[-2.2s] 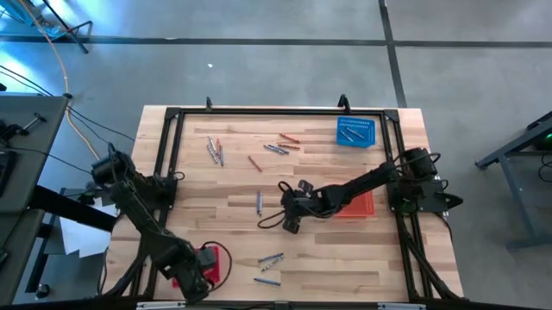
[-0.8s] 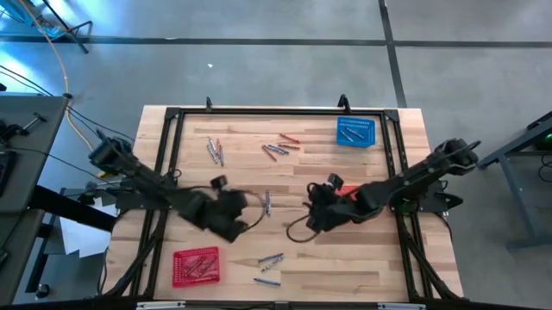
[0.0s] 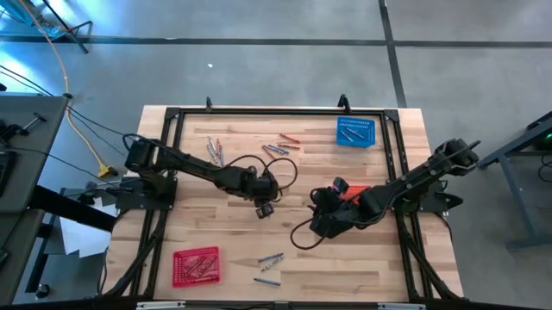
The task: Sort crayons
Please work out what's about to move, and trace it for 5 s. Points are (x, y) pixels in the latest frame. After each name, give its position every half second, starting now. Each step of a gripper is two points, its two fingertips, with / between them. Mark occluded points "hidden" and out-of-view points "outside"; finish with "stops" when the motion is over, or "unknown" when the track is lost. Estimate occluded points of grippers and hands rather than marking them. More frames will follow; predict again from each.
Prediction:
gray crayon: hidden hidden (268, 206) hidden (280, 218) (281, 222) hidden hidden hidden (289, 206) (288, 208)
blue crayon: hidden hidden hidden hidden (245, 215) (237, 220) (236, 220) (235, 220) (235, 220) (235, 220) hidden
robot's left gripper: (265, 192)/(268, 197) (266, 193)/(268, 198) (266, 187)/(269, 192) (265, 190)/(268, 195) (272, 202)/(273, 209) (277, 214)/(276, 221) (276, 216)/(276, 220) (275, 215)/(275, 215) (282, 204)/(282, 204) (288, 210)/(288, 210) (286, 208)/(286, 208)
robot's right gripper: (309, 205)/(314, 196) (309, 205)/(314, 197) (309, 205)/(314, 197) (309, 205)/(314, 196) (309, 205)/(314, 196) (309, 205)/(314, 196) (309, 205)/(314, 196) (312, 208)/(317, 199) (316, 206)/(322, 197) (299, 213)/(304, 202) (291, 215)/(296, 203)

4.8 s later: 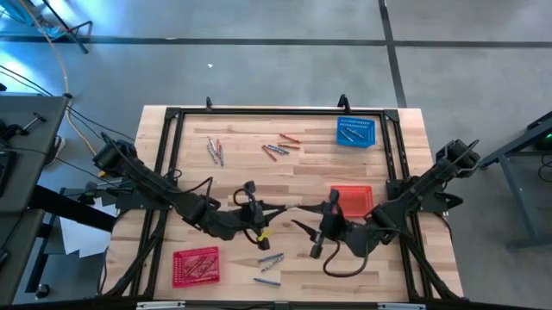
gray crayon: (287, 207) (289, 210) (291, 211) (292, 211) (295, 208) (310, 191) hidden hidden hidden hidden hidden
robot's left gripper: (286, 207)/(286, 207) (287, 209)/(287, 209) (291, 211)/(291, 211) (292, 212)/(292, 212) (288, 209)/(290, 217) (262, 210)/(264, 220) (235, 186)/(240, 194) (231, 163)/(237, 170) (230, 154)/(236, 161) (229, 125)/(235, 132) (220, 103)/(227, 110)
robot's right gripper: (293, 219)/(297, 207) (288, 214)/(292, 202) (287, 212)/(290, 203) (289, 209)/(289, 209) (290, 206)/(290, 206) (308, 186)/(308, 186) (327, 165)/(328, 165) (344, 147)/(344, 147) (349, 137)/(350, 137) (349, 126)/(349, 125) (347, 114)/(348, 114)

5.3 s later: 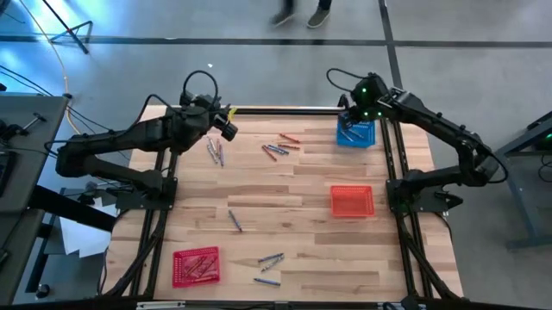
robot's left gripper: (222, 97)/(230, 102) (229, 97)/(236, 103) (248, 116)/(253, 124) (264, 142)/(267, 150) (276, 143)/(278, 151) (277, 162)/(278, 171) (274, 170)/(276, 179) (274, 172)/(276, 181) (274, 172)/(275, 182) (249, 177)/(251, 185) (236, 199)/(234, 207)
robot's right gripper: (347, 115)/(347, 115) (348, 111)/(349, 111) (342, 113)/(342, 112) (344, 118)/(345, 118) (339, 125)/(339, 125) (340, 128)/(341, 128) (349, 127)/(350, 127) (355, 125)/(356, 125) (348, 126)/(353, 124) (338, 114)/(344, 110) (316, 129)/(320, 122)

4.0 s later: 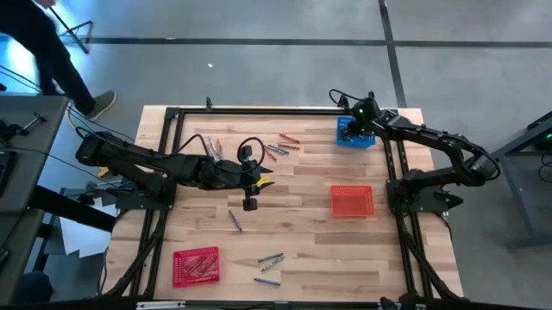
blue crayon: (235, 220) (235, 220) (235, 220) (235, 220) hidden hidden hidden hidden (273, 169) (284, 166) (293, 168)
robot's left gripper: (274, 172)/(275, 182) (249, 177)/(251, 185) (236, 199)/(234, 207) (233, 213)/(231, 218) (238, 219)/(235, 223) (236, 220)/(236, 221) (247, 210)/(247, 210) (264, 176)/(264, 176) (273, 167)/(273, 167) (286, 164)/(286, 164) (298, 166)/(298, 166)
robot's right gripper: (348, 126)/(353, 124) (338, 114)/(344, 110) (316, 129)/(320, 122) (316, 135)/(320, 128) (316, 136)/(320, 129) (317, 136)/(321, 129) (321, 139)/(325, 132) (324, 141)/(328, 135) (303, 154)/(303, 147) (303, 168)/(302, 160) (303, 173)/(302, 164)

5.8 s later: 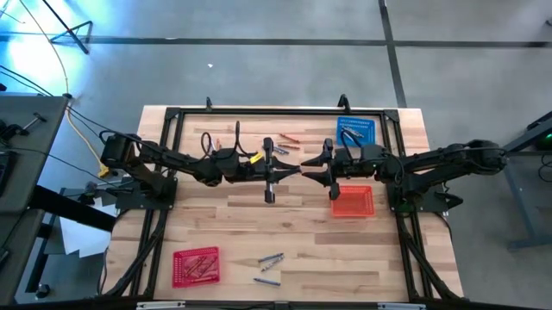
blue crayon: (298, 169) (298, 167) (298, 165) (298, 159) (298, 151) hidden hidden hidden hidden (348, 207) (348, 207)
robot's left gripper: (300, 168)/(300, 168) (300, 162)/(300, 162) (301, 162)/(301, 162) (301, 162)/(301, 162) (300, 154)/(302, 162) (294, 157)/(296, 166) (293, 159)/(295, 168) (292, 159)/(294, 168) (292, 159)/(294, 168) (274, 166)/(275, 175) (250, 207)/(249, 215)
robot's right gripper: (302, 174)/(301, 165) (299, 172)/(299, 163) (291, 171)/(291, 162) (290, 167)/(290, 166) (294, 155)/(294, 155) (324, 177)/(324, 177) (346, 199)/(346, 199) (351, 207)/(352, 206) (351, 209)/(353, 207) (337, 179)/(339, 177) (314, 184)/(316, 181)

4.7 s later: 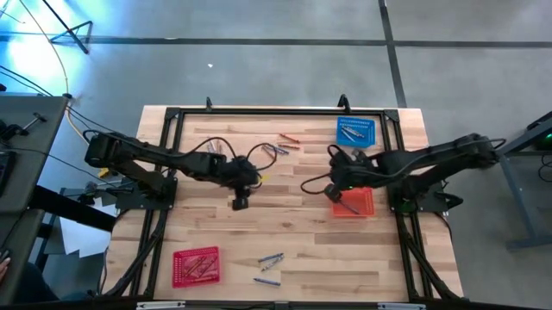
robot's left gripper: (255, 183)/(255, 192) (251, 220)/(248, 229) (254, 244)/(251, 253) (263, 252)/(260, 261) (270, 247)/(267, 256) (274, 237)/(274, 246) (273, 250)/(274, 259) (268, 253)/(268, 262) (266, 249)/(266, 258) (265, 251)/(265, 252) (278, 234)/(278, 234)
robot's right gripper: (328, 174)/(330, 172) (309, 198)/(310, 195) (301, 226)/(302, 223) (307, 233)/(308, 230) (318, 236)/(318, 233) (330, 254)/(331, 250) (339, 258)/(340, 255) (339, 258)/(340, 255) (340, 258)/(340, 254) (340, 257)/(341, 254) (340, 248)/(341, 245)

